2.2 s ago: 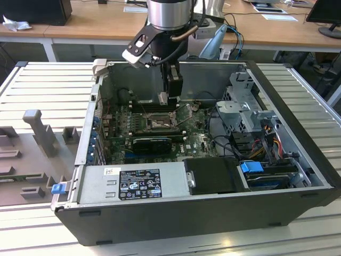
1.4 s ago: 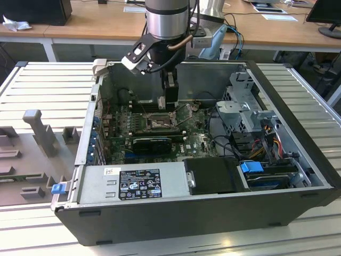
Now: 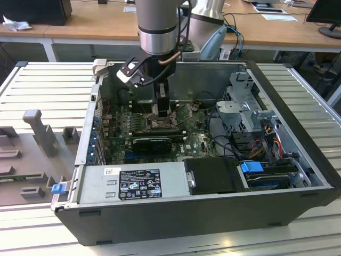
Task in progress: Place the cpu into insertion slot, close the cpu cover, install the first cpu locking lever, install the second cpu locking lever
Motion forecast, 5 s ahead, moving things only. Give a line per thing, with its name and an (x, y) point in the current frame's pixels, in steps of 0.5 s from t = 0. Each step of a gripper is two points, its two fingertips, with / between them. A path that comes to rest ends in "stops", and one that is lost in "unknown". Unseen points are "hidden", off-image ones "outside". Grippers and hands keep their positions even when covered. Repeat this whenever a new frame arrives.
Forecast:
square silver CPU: (161, 111) (161, 113) (161, 116) (161, 117) (160, 119) stops
gripper: (163, 117)/(161, 106) (162, 118)/(161, 107) (162, 121)/(160, 110) (161, 123)/(160, 112) (161, 125)/(159, 115) (161, 127)/(160, 116) stops

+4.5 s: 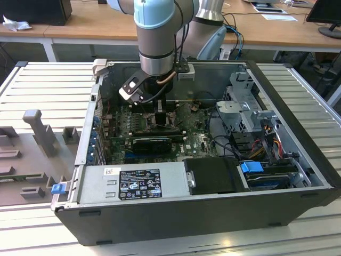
gripper: (161, 128)/(160, 117) (161, 128)/(160, 116) (161, 126)/(160, 115) (161, 119)/(161, 119) (161, 117)/(161, 117) (165, 117)/(165, 117) (166, 115)/(166, 114) (167, 107)/(167, 107) (173, 107)/(173, 107) (182, 107)/(182, 107) (183, 106)/(183, 106)

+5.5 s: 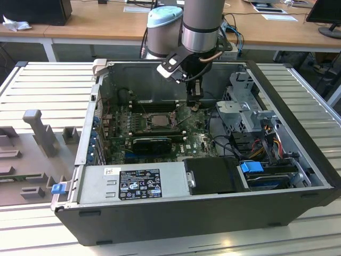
metal CPU socket cover: (182, 114) (182, 114) (182, 114) (181, 114) (176, 115) (171, 117) (166, 118) (161, 120) stops
gripper: (190, 106)/(190, 106) (195, 106)/(195, 106) (197, 109)/(197, 108) (194, 110)/(194, 109) (190, 110)/(190, 109) (182, 110)/(182, 110) (175, 110)/(175, 110) (173, 113)/(173, 113) (168, 115)/(168, 115) (162, 116)/(162, 116) (158, 118)/(158, 118)

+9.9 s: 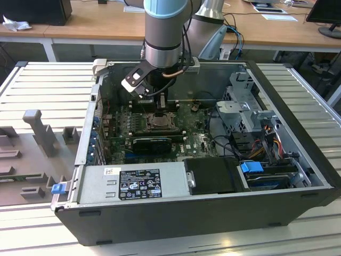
gripper: (159, 116)/(159, 116) (159, 115)/(159, 114) (159, 109)/(159, 109) (160, 106)/(160, 105) (160, 101)/(160, 101) stops

